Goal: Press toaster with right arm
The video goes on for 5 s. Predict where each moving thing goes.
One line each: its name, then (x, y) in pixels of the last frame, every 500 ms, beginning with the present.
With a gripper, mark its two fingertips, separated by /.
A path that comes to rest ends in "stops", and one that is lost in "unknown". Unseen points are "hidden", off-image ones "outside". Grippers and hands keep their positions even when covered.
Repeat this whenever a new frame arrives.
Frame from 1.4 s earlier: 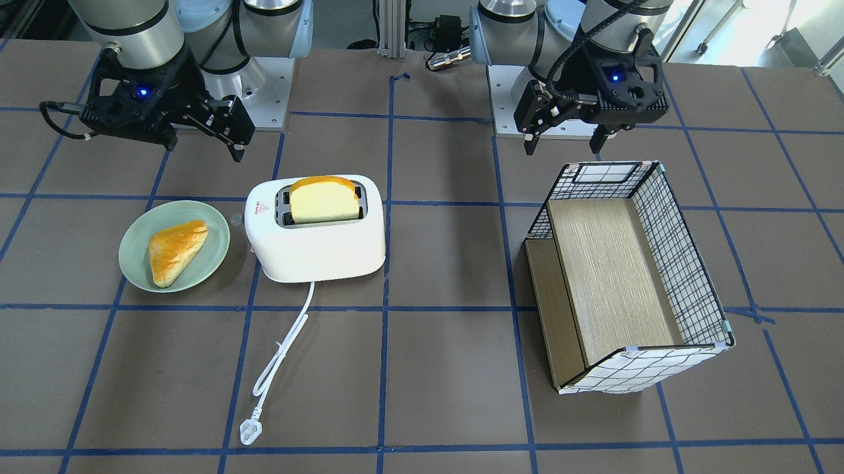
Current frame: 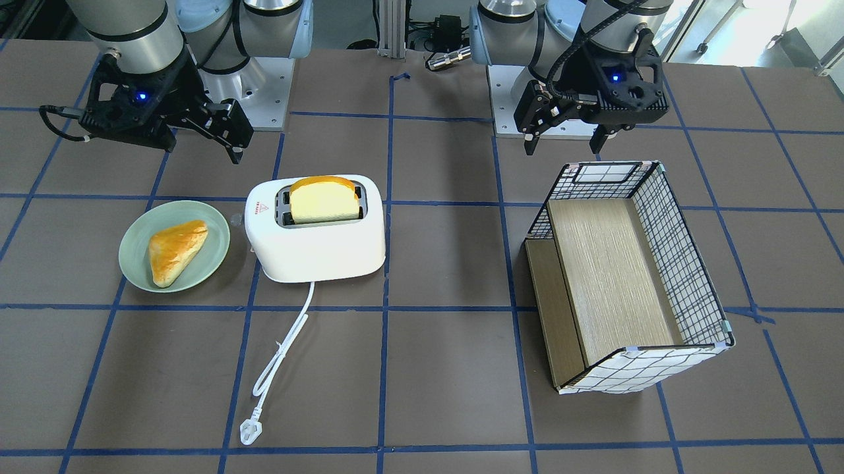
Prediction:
robot's right gripper: (237, 159)/(176, 149) (237, 162)/(176, 151) (237, 163)/(177, 152) (231, 169)/(172, 158) (223, 172)/(178, 163) (195, 177)/(190, 176) (202, 195)/(201, 195) (222, 204)/(222, 204) (227, 212)/(226, 212) (233, 215)/(233, 215) (237, 221)/(236, 221)

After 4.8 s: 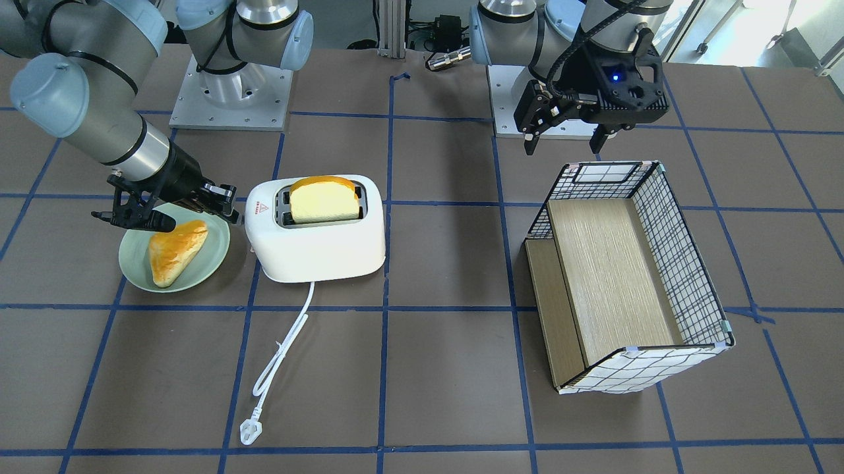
robot's right gripper: (235, 218)/(235, 218) (238, 224)/(238, 224) (242, 228)/(241, 228) (242, 231)/(242, 231) (242, 232)/(242, 232) (236, 230)/(235, 230) (232, 215)/(204, 211) (200, 189)/(149, 180) (181, 171)/(120, 161) (215, 163)/(149, 157) (232, 160)/(166, 156)

